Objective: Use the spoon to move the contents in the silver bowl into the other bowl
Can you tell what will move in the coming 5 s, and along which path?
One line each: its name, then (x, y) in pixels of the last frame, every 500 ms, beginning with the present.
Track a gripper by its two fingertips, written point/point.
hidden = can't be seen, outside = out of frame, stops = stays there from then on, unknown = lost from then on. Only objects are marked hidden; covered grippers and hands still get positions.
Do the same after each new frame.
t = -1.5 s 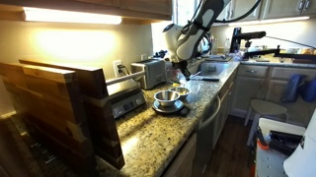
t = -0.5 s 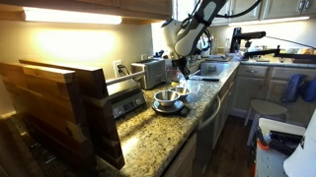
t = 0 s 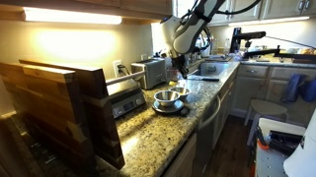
metal spoon with black handle: (183, 78) (182, 79) (181, 80) (180, 81) (179, 82) (178, 84) (180, 84) (181, 85) (182, 85) (181, 84) (179, 82)
yellow food pieces: (172, 83) (171, 84) (170, 85) (169, 86) (168, 88) (167, 89) (169, 90) (171, 91) (171, 91) (170, 90) (167, 88)
gripper: (185, 78)/(185, 78) (183, 77)/(184, 78) (182, 78)/(183, 79) (181, 80)/(182, 80) (180, 81)/(180, 81) (179, 83)/(179, 83) (180, 85)/(181, 85) (182, 84)/(183, 84) (183, 83)/(183, 84) (182, 82)/(183, 83) (180, 81)/(181, 82)

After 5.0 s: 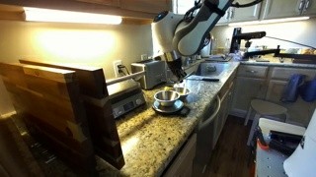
metal spoon with black handle: (179, 82) (178, 83) (177, 84) (176, 85) (176, 85) (176, 84) (175, 84) (177, 85) (178, 87) (178, 88) (179, 89)
yellow food pieces: (167, 88) (167, 90) (167, 91) (165, 91) (166, 91) (165, 90) (165, 90) (166, 92) (167, 93) (167, 94) (168, 95)
gripper: (180, 81)/(181, 82) (179, 83)/(179, 84) (178, 83)/(178, 84) (177, 83)/(177, 84) (177, 83)/(177, 84) (177, 83)/(177, 83) (177, 82)/(177, 83) (178, 84)/(178, 85) (179, 86)/(179, 87) (179, 87)/(180, 88) (180, 88)/(181, 89)

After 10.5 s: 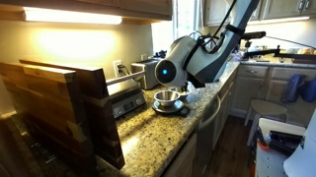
metal spoon with black handle: (182, 85) (187, 79) (192, 77) (195, 77) (195, 80) (195, 82) (194, 85) (192, 88) (191, 90) stops
gripper: (185, 80)/(185, 81) (192, 76)/(192, 77) (196, 75)/(196, 76) (196, 79)/(196, 80) (200, 81)/(199, 81) (197, 83)/(197, 83) (194, 87)/(194, 88) (192, 90)/(192, 90) (192, 89)/(191, 91) (195, 86)/(191, 91) (197, 81)/(192, 89)

